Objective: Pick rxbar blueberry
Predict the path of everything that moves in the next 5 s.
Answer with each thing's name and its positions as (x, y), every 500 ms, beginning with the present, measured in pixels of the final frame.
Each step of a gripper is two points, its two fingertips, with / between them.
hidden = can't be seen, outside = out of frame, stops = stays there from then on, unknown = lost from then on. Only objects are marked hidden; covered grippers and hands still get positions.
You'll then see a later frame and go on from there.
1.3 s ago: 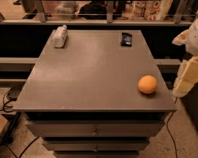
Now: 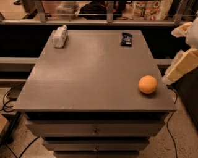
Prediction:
robot gripper: (166, 81)/(173, 33) (153, 68)/(167, 27) (144, 59)/(162, 24) (140, 53)/(159, 23) (139, 52)/(160, 23) (132, 45)/(155, 21) (126, 41)/(148, 22) (121, 39)/(143, 23) (118, 40)/(139, 26) (116, 43)/(136, 30) (114, 45)/(134, 33)

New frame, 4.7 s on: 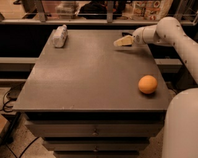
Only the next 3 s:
dark blue rxbar blueberry bar: (127, 39) (127, 39) (126, 39) (123, 38) (120, 37) (117, 26) (112, 7)
robot gripper: (115, 44)/(135, 31) (114, 46)/(134, 34) (118, 44)/(130, 36) (121, 41)/(125, 38) (119, 39)/(123, 36) (117, 27)/(121, 25) (114, 10)/(117, 7)

